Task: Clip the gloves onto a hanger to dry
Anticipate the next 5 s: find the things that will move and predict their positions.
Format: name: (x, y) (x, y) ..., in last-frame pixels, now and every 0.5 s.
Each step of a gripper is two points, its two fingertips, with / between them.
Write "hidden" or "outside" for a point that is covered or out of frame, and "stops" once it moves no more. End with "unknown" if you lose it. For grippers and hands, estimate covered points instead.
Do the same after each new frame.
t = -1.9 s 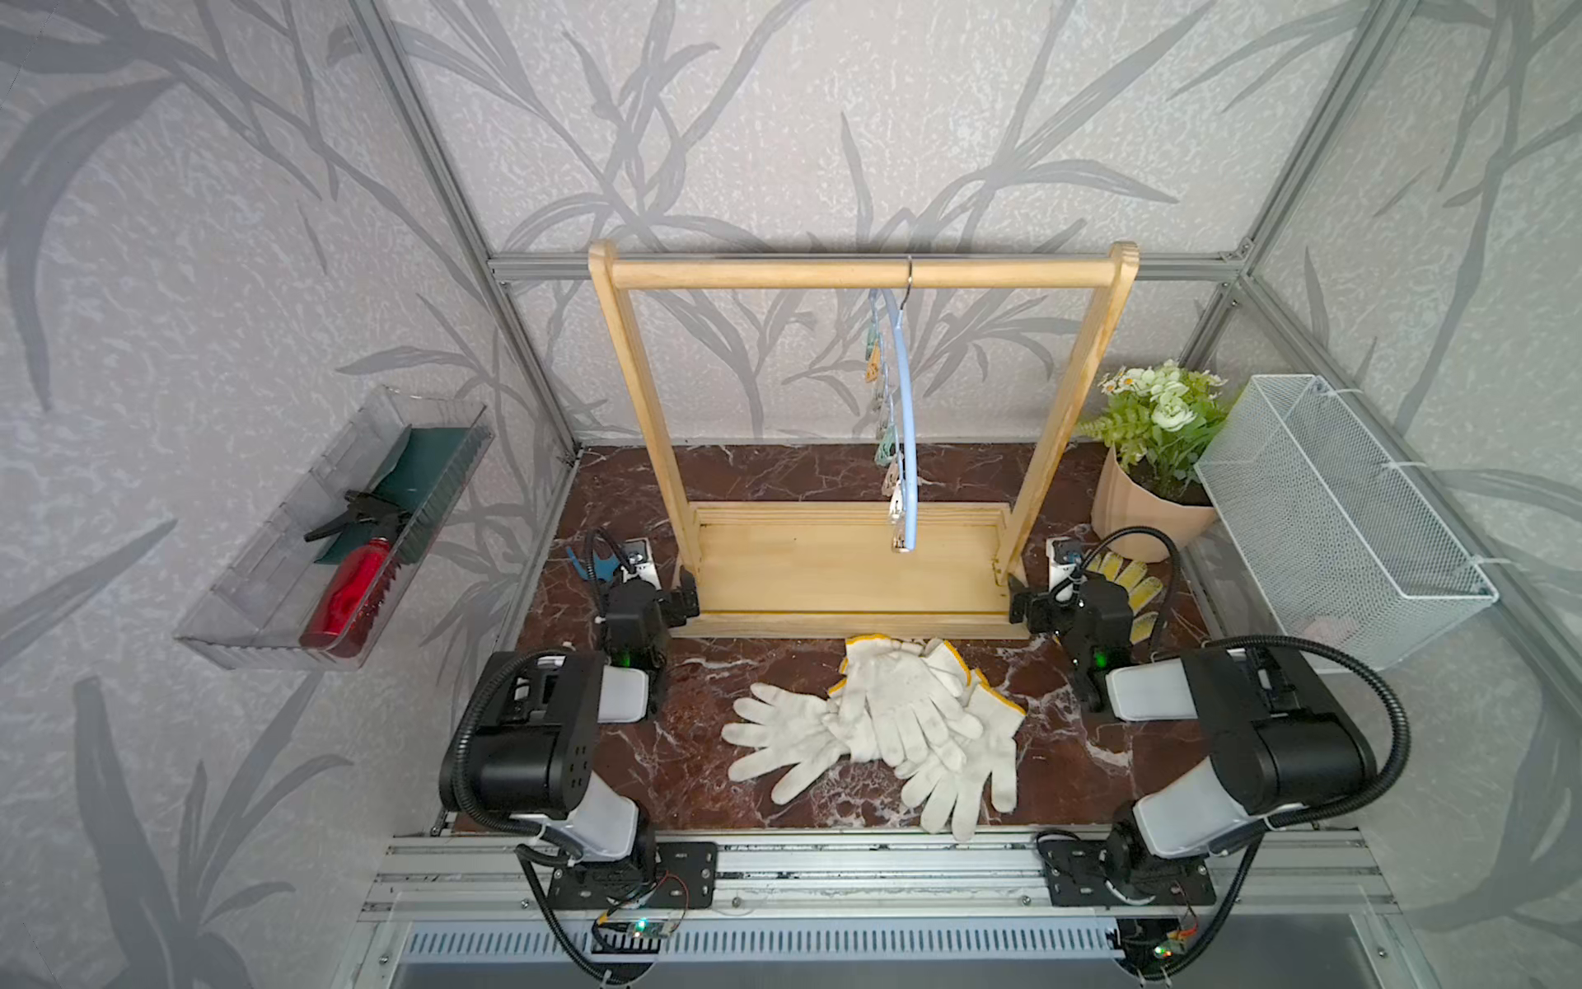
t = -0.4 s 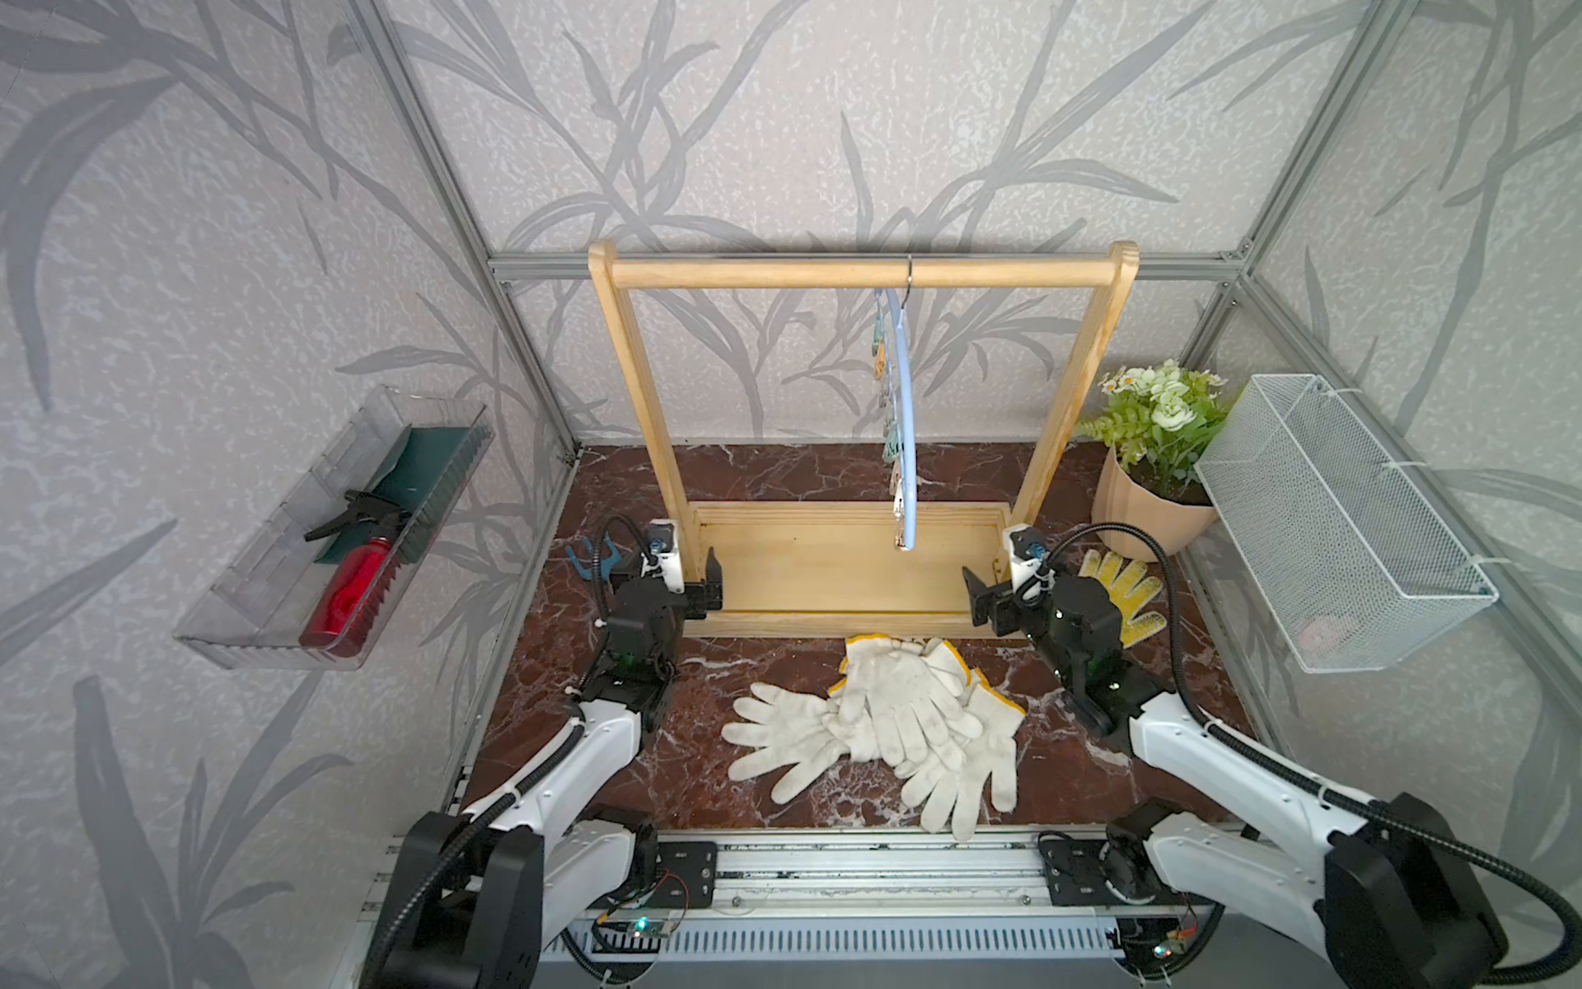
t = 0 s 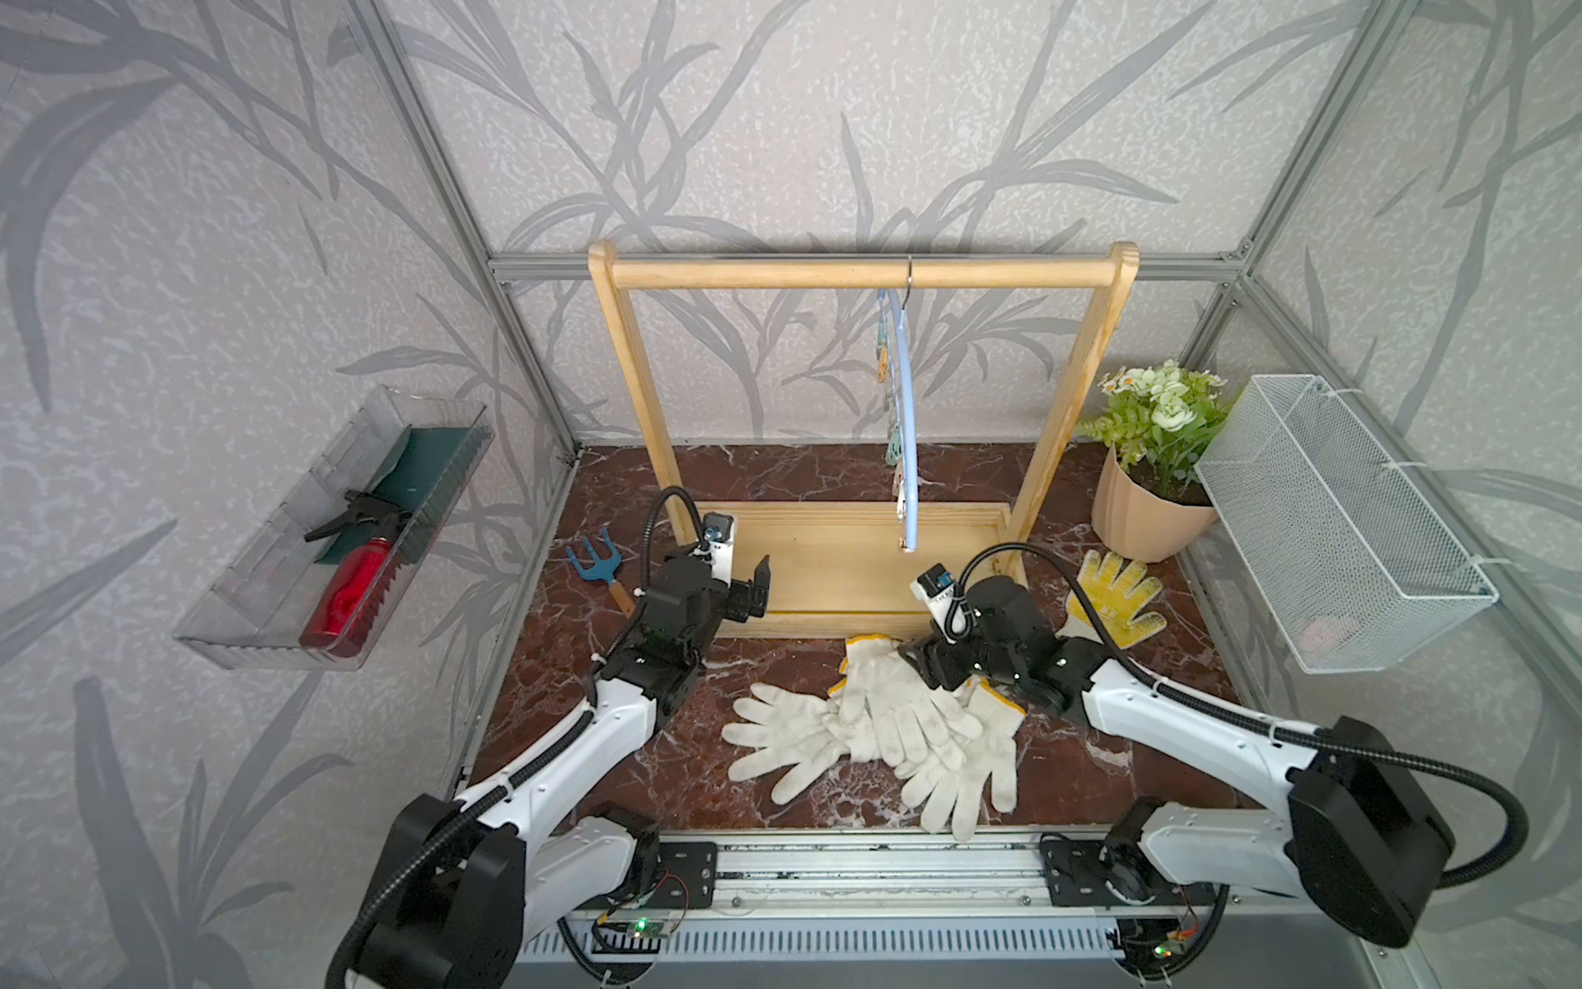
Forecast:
white glove with yellow cuff: (905, 700) (905, 700) (900, 687) (894, 668) (887, 654) (881, 644) (875, 643) (880, 648) stops
robot's left gripper: (704, 545)/(765, 560) (752, 562)/(803, 581) (794, 582)/(837, 597) (828, 598)/(862, 600) (849, 580)/(872, 576) (851, 586)/(873, 579) (864, 577)/(871, 574) (860, 590)/(869, 588) (859, 597)/(860, 597) (864, 591)/(864, 592) (871, 610)/(871, 611)
robot's right gripper: (901, 650)/(931, 627) (894, 684)/(901, 678) (907, 662)/(908, 661) (902, 638)/(903, 636) (896, 621)/(897, 619) (888, 616)/(889, 615) (882, 615)/(883, 614) (886, 617)/(886, 615) (886, 622)/(887, 620) (899, 640)/(912, 612) (907, 627)/(912, 596)

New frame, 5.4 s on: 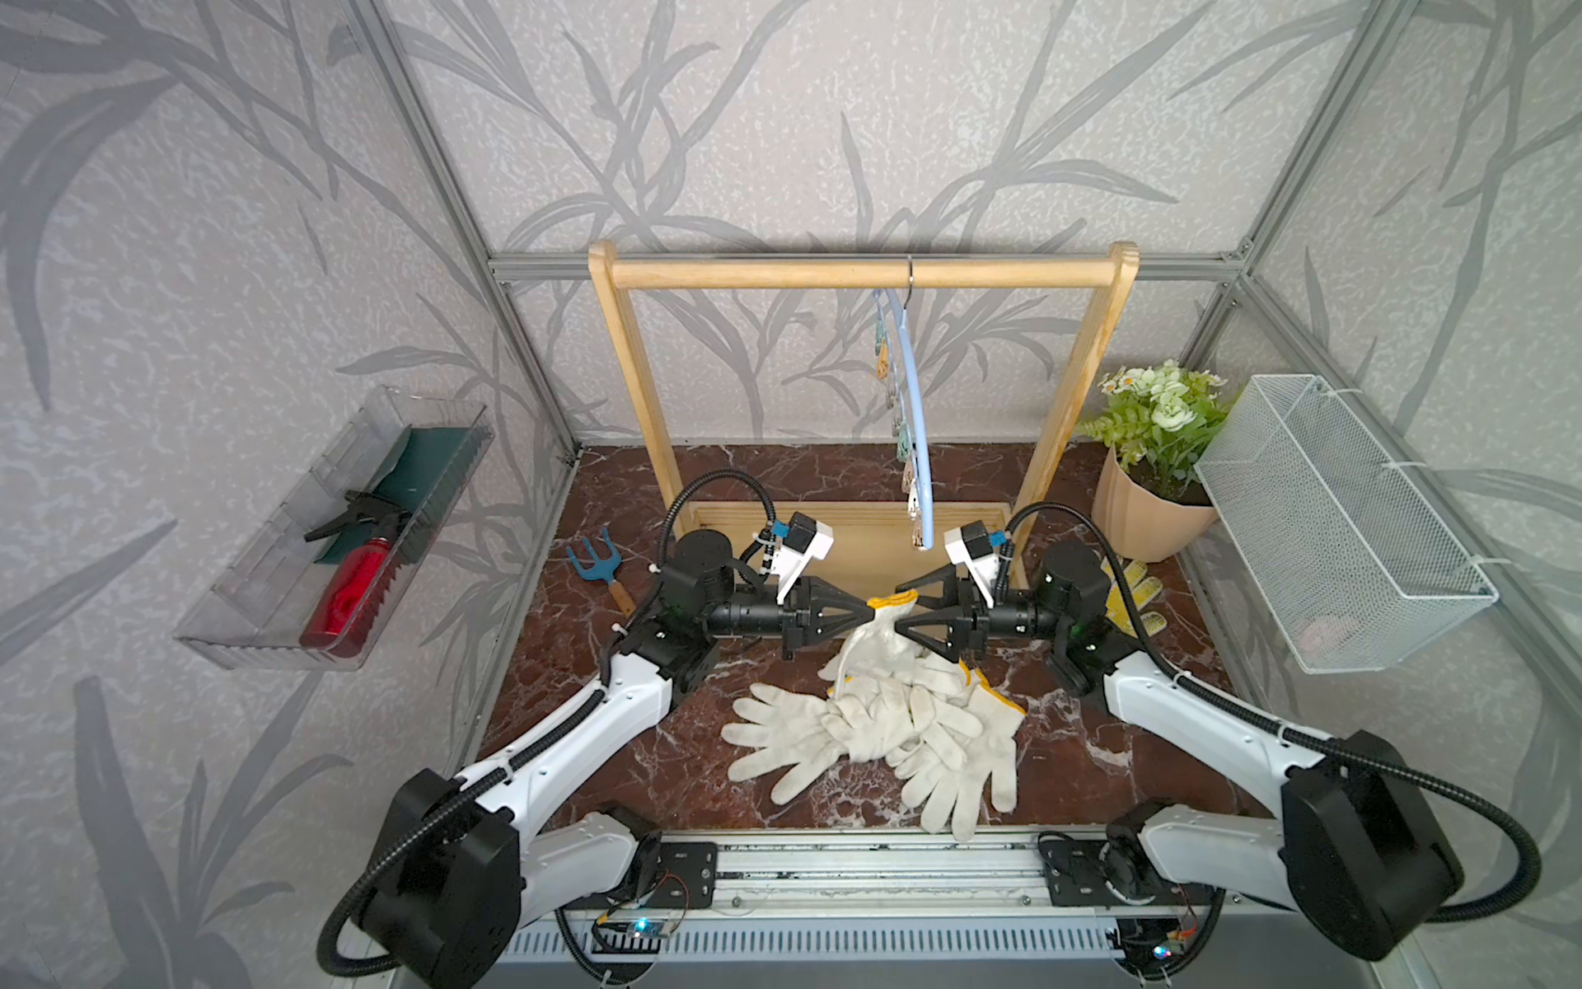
white glove with yellow cuff: (880, 660) (880, 659) (881, 658) (891, 658) (912, 629) (920, 557) (913, 501) (907, 475) (900, 441) (890, 405) (887, 389)
robot's left gripper: (873, 613)/(873, 614) (869, 611)/(869, 612) (866, 606)/(866, 607) (840, 575)/(862, 600) (772, 478)/(816, 496) (806, 417)/(841, 440) (804, 363)/(841, 384) (826, 331)/(856, 357) (845, 336)/(868, 365) stops
robot's right gripper: (896, 624)/(897, 592) (897, 611)/(897, 592) (898, 605)/(898, 597) (905, 606)/(905, 604) (929, 577)/(931, 576) (922, 508)/(924, 507) (917, 448)/(920, 447) (912, 427)/(914, 426) (908, 389)/(910, 388) (891, 360)/(893, 359) (890, 343)/(893, 342)

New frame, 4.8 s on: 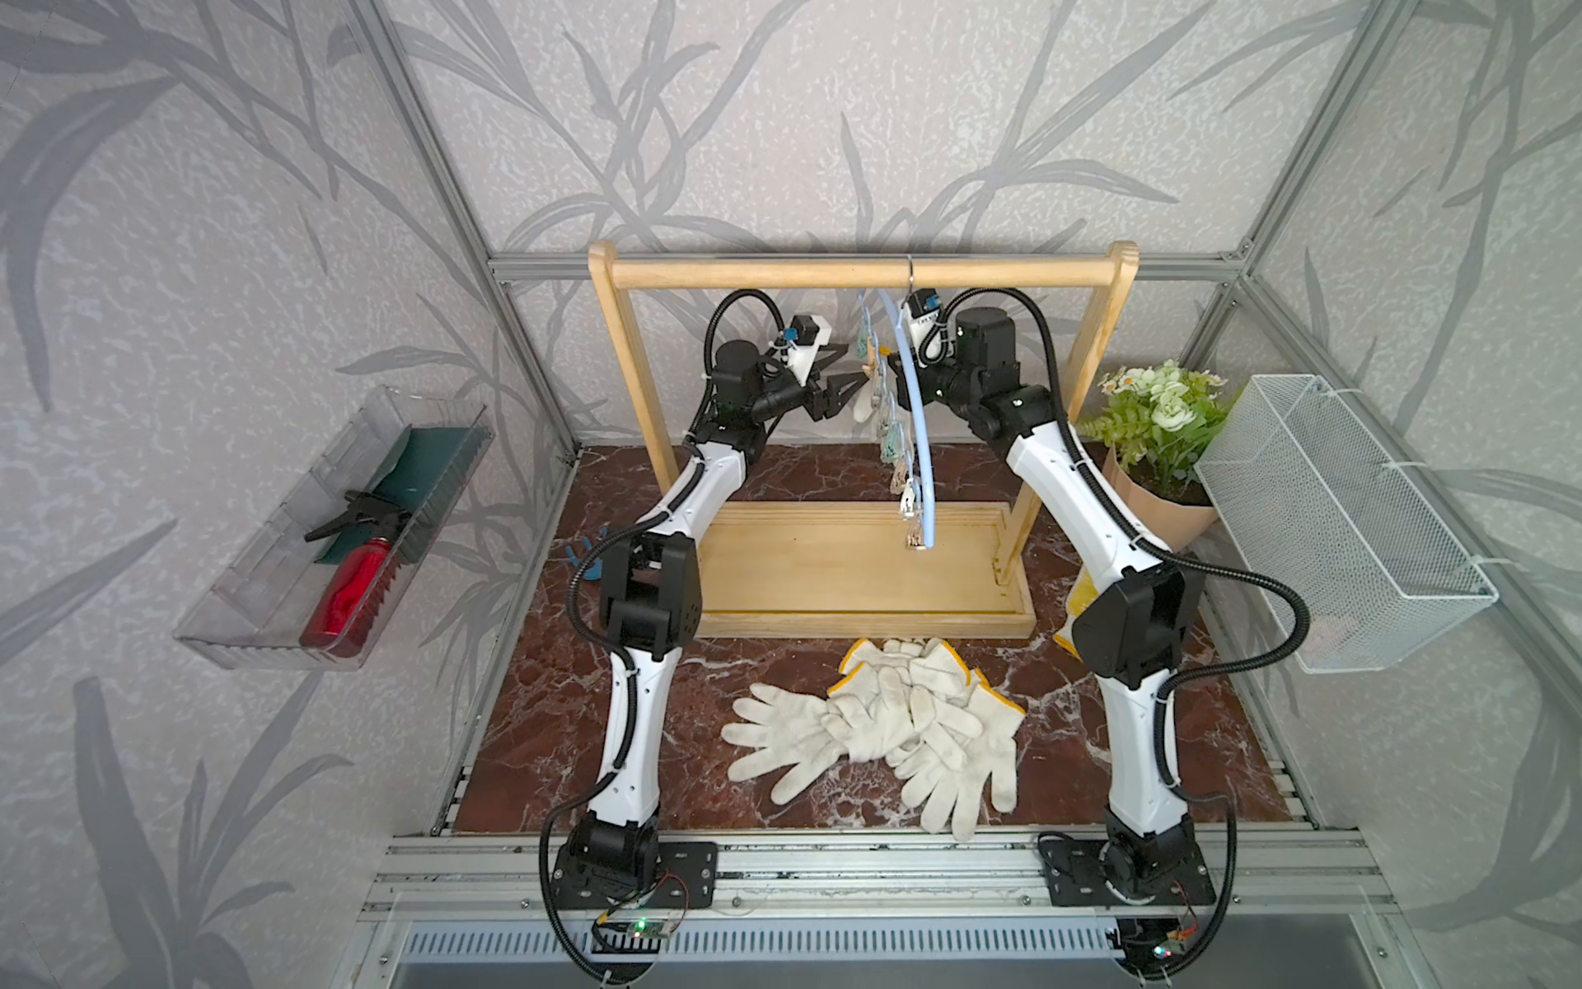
white glove with yellow cuff: (887, 398) (885, 383) (871, 396) (858, 401) (858, 404) (859, 405) (860, 405) (859, 409) (861, 424) (867, 444) (864, 449)
light blue clip hanger: (905, 410) (914, 408) (912, 407) (915, 403) (915, 403) (917, 403) (918, 403) (918, 404) (925, 405) (934, 403) (948, 406)
robot's left gripper: (848, 347)/(869, 373) (843, 336)/(865, 362) (843, 339)/(862, 361) (842, 336)/(857, 355) stops
robot's right gripper: (890, 358)/(893, 357) (883, 333)/(885, 332) (867, 349)/(869, 348) (864, 348)/(866, 347) (862, 354)/(865, 353) (862, 354)/(864, 353) (861, 351)/(863, 350) (860, 354)/(862, 353) (857, 370)/(859, 368) (863, 398)/(864, 397) (858, 405)/(859, 404)

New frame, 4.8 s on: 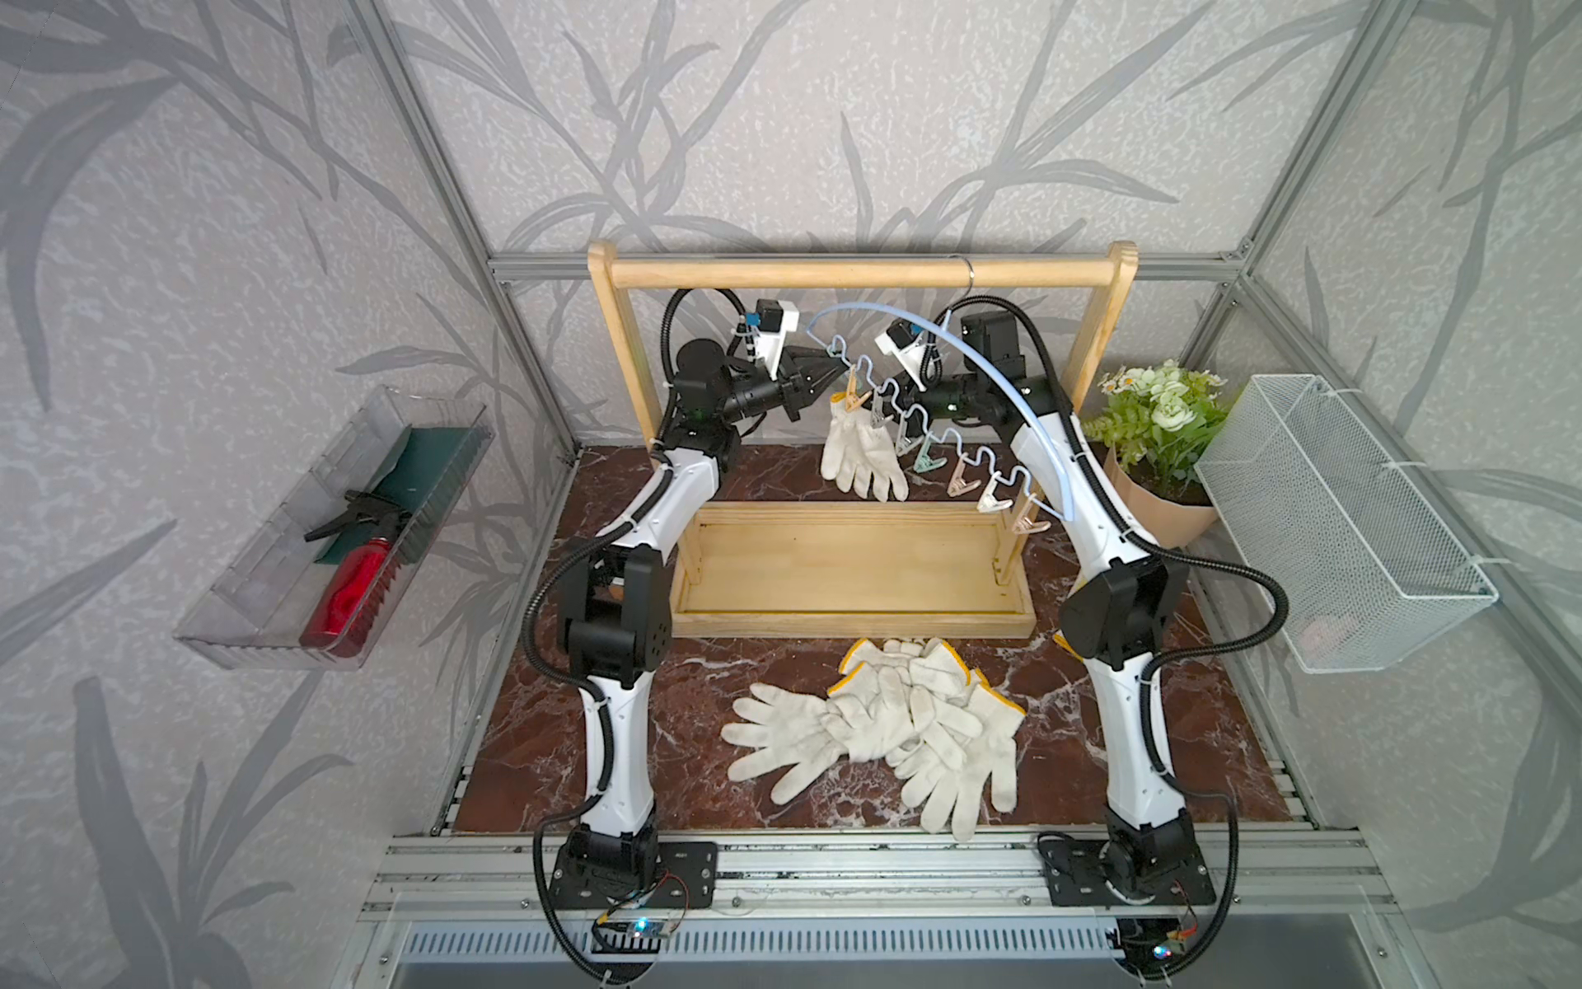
robot's left gripper: (842, 355)/(845, 359) (846, 356)/(848, 360) (845, 362)/(847, 366) (846, 370)/(847, 374) (847, 375)/(848, 379) (847, 377)/(848, 381) (847, 380)/(848, 384) (841, 377)/(840, 382) (842, 378)/(838, 396) (840, 374)/(836, 403) (804, 374)/(821, 393)
robot's right gripper: (860, 402)/(861, 401) (862, 408)/(863, 406) (867, 410)/(868, 408) (868, 411)/(869, 409) (869, 413)/(869, 411) (869, 414)/(869, 412) (868, 409)/(869, 407) (863, 407)/(864, 405) (859, 404)/(860, 402) (862, 417)/(870, 401) (882, 421)/(905, 399)

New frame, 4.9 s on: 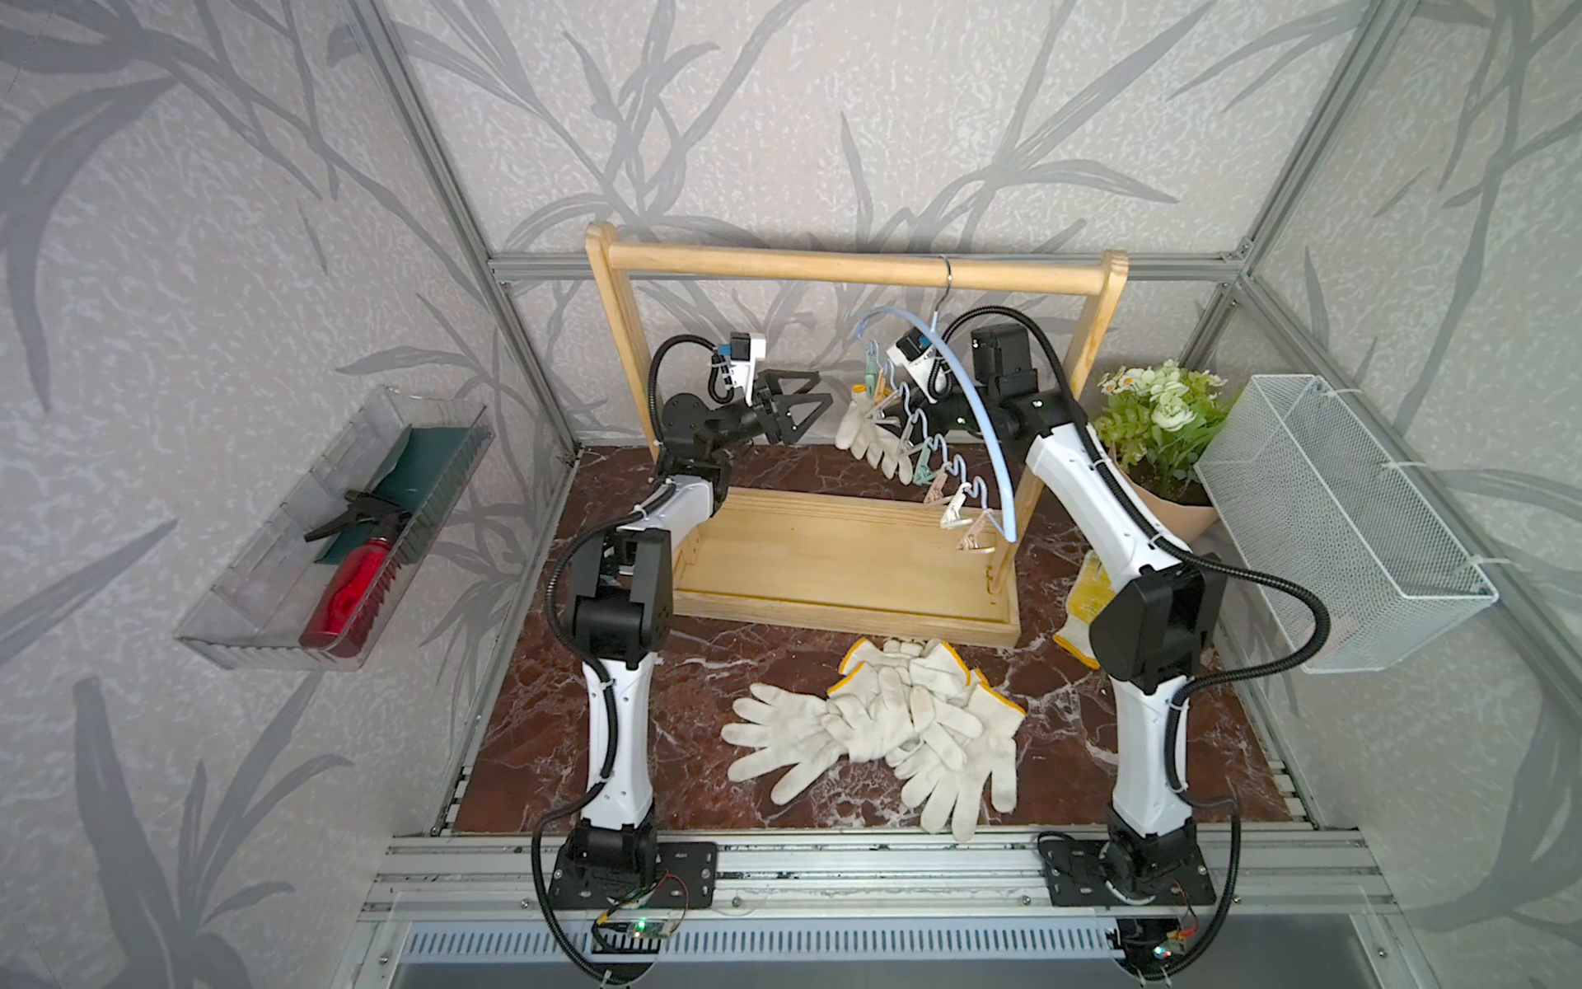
white glove with yellow cuff: (873, 717) (873, 717) (873, 717) (873, 717) (873, 717) (865, 706) (853, 683) (844, 665) (849, 680) (858, 712) (866, 737)
robot's left gripper: (815, 374)/(827, 395) (781, 384)/(812, 398) (787, 409)/(834, 428) (761, 476)/(813, 496) (766, 530)/(818, 550) (763, 543)/(815, 564) (754, 549)/(808, 567) (748, 546)/(803, 563) (760, 549)/(813, 569) stops
robot's right gripper: (875, 417)/(896, 395) (903, 444)/(935, 422) (923, 501)/(959, 484) (925, 604)/(956, 592) (887, 699)/(907, 681) (886, 710)/(890, 705) (844, 653)/(845, 652) (843, 642)/(844, 640) (845, 633)/(846, 630) (842, 623)/(843, 621) (879, 742)/(889, 719)

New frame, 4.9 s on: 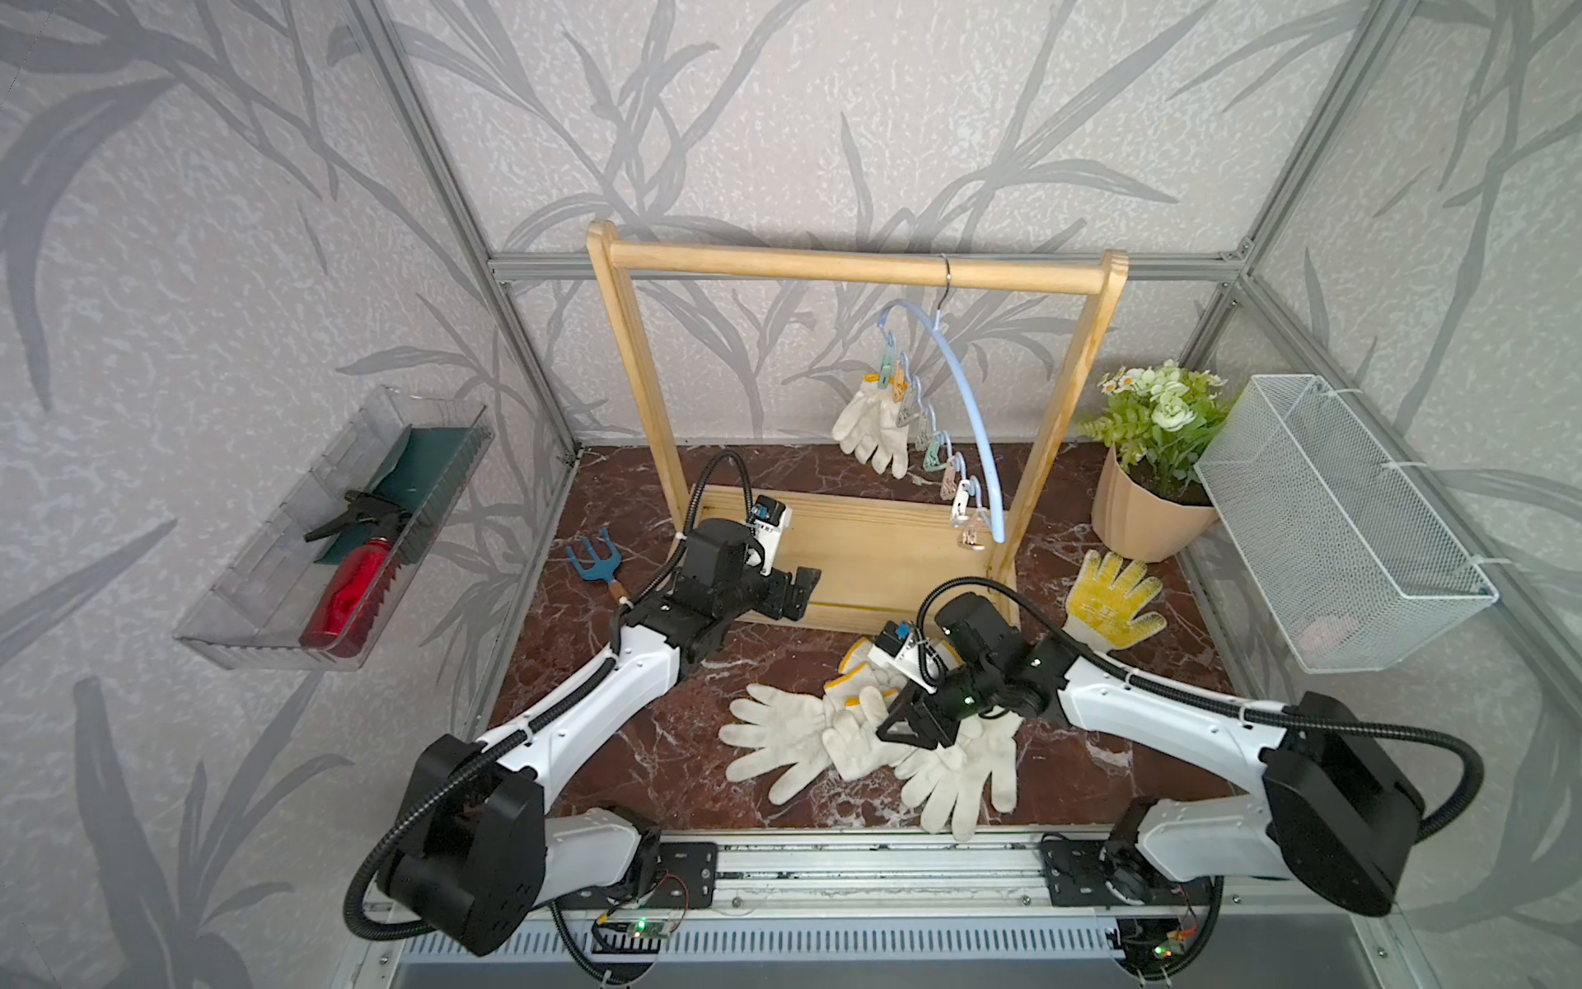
white glove with yellow cuff: (865, 737) (867, 739) (869, 741) (874, 739) (881, 734) (888, 720) (898, 694) (899, 679) (898, 668) stops
robot's left gripper: (766, 553)/(817, 575) (770, 556)/(821, 580) (773, 554)/(823, 578) (775, 555)/(825, 580) (776, 556)/(825, 581) (788, 557)/(834, 584) (844, 591)/(870, 623) (859, 612)/(876, 637) (875, 611)/(877, 613) stops
robot's right gripper: (878, 737)/(887, 719) (887, 683)/(902, 668) (887, 708)/(899, 698) (877, 710)/(893, 699) (877, 694)/(888, 687) (891, 676)/(892, 675) (902, 628)/(904, 627) (898, 607)/(899, 606) (902, 589)/(903, 588) (892, 619)/(904, 601) (889, 615)/(894, 599)

